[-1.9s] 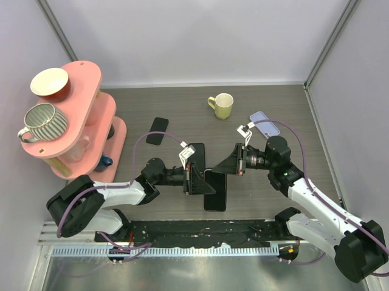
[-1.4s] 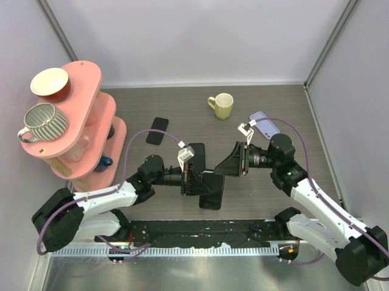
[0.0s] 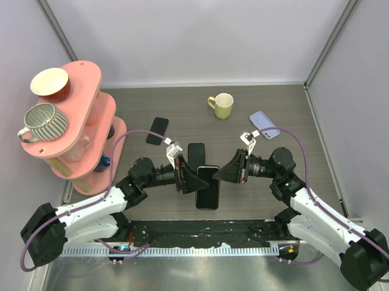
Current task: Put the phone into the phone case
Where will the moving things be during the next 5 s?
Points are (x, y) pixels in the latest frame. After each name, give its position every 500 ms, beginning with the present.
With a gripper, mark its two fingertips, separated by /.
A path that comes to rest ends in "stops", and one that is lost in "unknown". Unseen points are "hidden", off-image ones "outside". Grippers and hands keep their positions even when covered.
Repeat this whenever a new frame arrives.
black phone in black case: (208, 187) (208, 191) (209, 191) (209, 190) (209, 186) (209, 183) (211, 177) (215, 168) (220, 161) (217, 158) (216, 158)
robot's left gripper: (206, 178)/(208, 183) (204, 175)/(206, 178) (204, 174)/(206, 177) (200, 174)/(205, 182) (206, 180)/(206, 180) (205, 178)/(205, 179) (205, 176)/(206, 176) (185, 164)/(198, 168) (172, 165)/(189, 173) (168, 167)/(183, 179) (168, 167)/(183, 179)
robot's right gripper: (213, 176)/(213, 175) (214, 181)/(214, 180) (214, 180)/(215, 179) (215, 177)/(215, 176) (213, 171)/(213, 170) (213, 172)/(213, 171) (213, 173)/(214, 172) (219, 161)/(220, 161) (222, 153)/(224, 154) (220, 152)/(221, 152) (218, 150)/(219, 151)

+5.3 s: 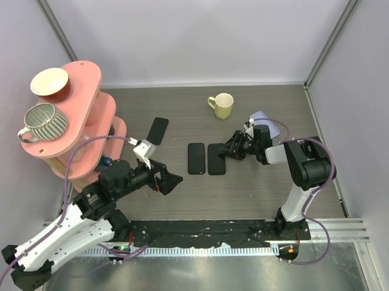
lavender phone case: (264, 125) hidden (264, 125) (264, 125) (264, 126) (263, 126) (263, 126) (262, 126) (258, 131) (224, 149) (216, 184)
robot's left gripper: (167, 166)/(183, 177) (161, 151)/(182, 159) (160, 154)/(180, 165) (161, 154)/(181, 165) (162, 154)/(181, 166) (162, 155)/(181, 166) (162, 155)/(181, 167) (162, 155)/(181, 167) (157, 153)/(177, 164) (141, 148)/(163, 156) (135, 147)/(158, 154)
robot's right gripper: (219, 150)/(224, 154) (232, 138)/(244, 144) (258, 120)/(273, 124) (255, 128)/(264, 129) (254, 128)/(264, 131) (274, 125)/(280, 135) (277, 135)/(282, 144) (277, 137)/(277, 138) (276, 140)/(276, 140) (238, 141)/(238, 141) (214, 170)/(214, 169)

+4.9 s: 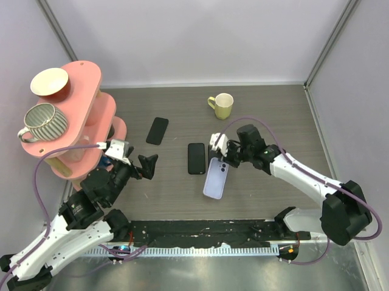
lavender phone case: (216, 178) (216, 198) (216, 194) stops
robot's left gripper: (135, 147)/(158, 154) (134, 147)/(157, 154) (134, 147)/(157, 154) (150, 141)/(173, 149) (159, 131)/(180, 137) (154, 130)/(172, 134) (151, 127)/(168, 133) stops
robot's right gripper: (219, 159)/(219, 159) (214, 178)/(214, 178) (213, 178)/(213, 172) (208, 169)/(217, 153) (225, 159)/(244, 155) (238, 157)/(257, 157) (241, 154)/(261, 154) (242, 154)/(263, 153) stops

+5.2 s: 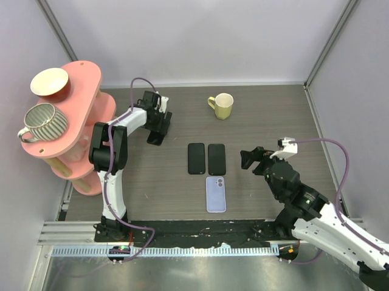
bare black phone: (159, 132) (162, 139) (169, 151) (174, 155) (176, 155) (185, 156) (209, 155) (223, 179) (226, 193) (220, 193) (217, 194)
robot's left gripper: (154, 130)/(167, 133) (156, 138)/(170, 140) (163, 149)/(177, 151) (169, 153)/(183, 156) (170, 152)/(184, 155) (171, 154)/(185, 156) (175, 154)/(191, 156) (178, 172)/(193, 174) (181, 178)/(195, 180) (191, 185)/(194, 185) (203, 197)/(203, 197)
robot's right gripper: (242, 151)/(260, 154) (222, 139)/(239, 145) (196, 136)/(206, 141) (187, 143)/(194, 147) (184, 148)/(189, 151) (184, 149)/(184, 149) (215, 145)/(216, 145) (233, 176)/(233, 176) (228, 183)/(229, 184) (224, 185)/(225, 185) (221, 186)/(222, 186)

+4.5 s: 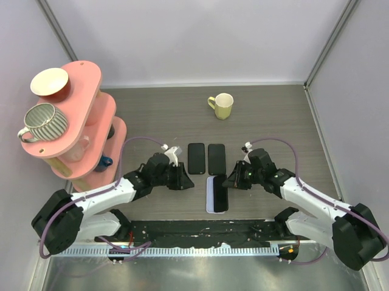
robot's left gripper: (191, 184)/(194, 185) (202, 197)/(202, 197) (207, 200)/(207, 200) (202, 192)/(202, 192) (203, 191)/(203, 191) (204, 190)/(204, 190) (196, 189)/(203, 189) (204, 191)/(212, 192) (205, 191)/(213, 192) (207, 193)/(214, 194) (209, 196)/(212, 196)
robot's right gripper: (224, 185)/(225, 185) (221, 186)/(222, 186) (221, 186)/(221, 186) (218, 186)/(219, 186) (217, 186)/(218, 186) (220, 185)/(227, 187) (223, 180)/(234, 183) (228, 190)/(231, 190) (224, 190)/(226, 190) (225, 189)/(229, 191) (222, 188)/(230, 191)

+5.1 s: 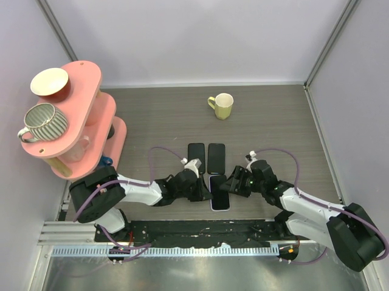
lavender phone case: (219, 193) (218, 194) (219, 195) (218, 191) (216, 181) (214, 176) (212, 177) (211, 178) (208, 173) stops
bare black phone: (219, 193) (218, 194) (219, 195) (218, 191) (216, 181) (214, 176) (212, 177) (211, 178) (208, 173) stops
robot's left gripper: (210, 197)/(212, 196) (208, 199)/(210, 199) (209, 199)/(211, 199) (201, 191)/(207, 191) (192, 180)/(202, 182) (205, 189)/(210, 192) (211, 188)/(213, 189) (213, 190)/(213, 190) (209, 182)/(209, 183) (208, 183)/(209, 183) (206, 187)/(207, 188)
robot's right gripper: (221, 187)/(229, 191) (217, 189)/(224, 194) (221, 193)/(223, 194) (221, 193)/(223, 194) (218, 180)/(219, 180) (217, 174)/(217, 174) (216, 178)/(216, 178) (216, 181)/(216, 181) (219, 189)/(217, 188) (214, 190)/(214, 190) (215, 187)/(215, 186)

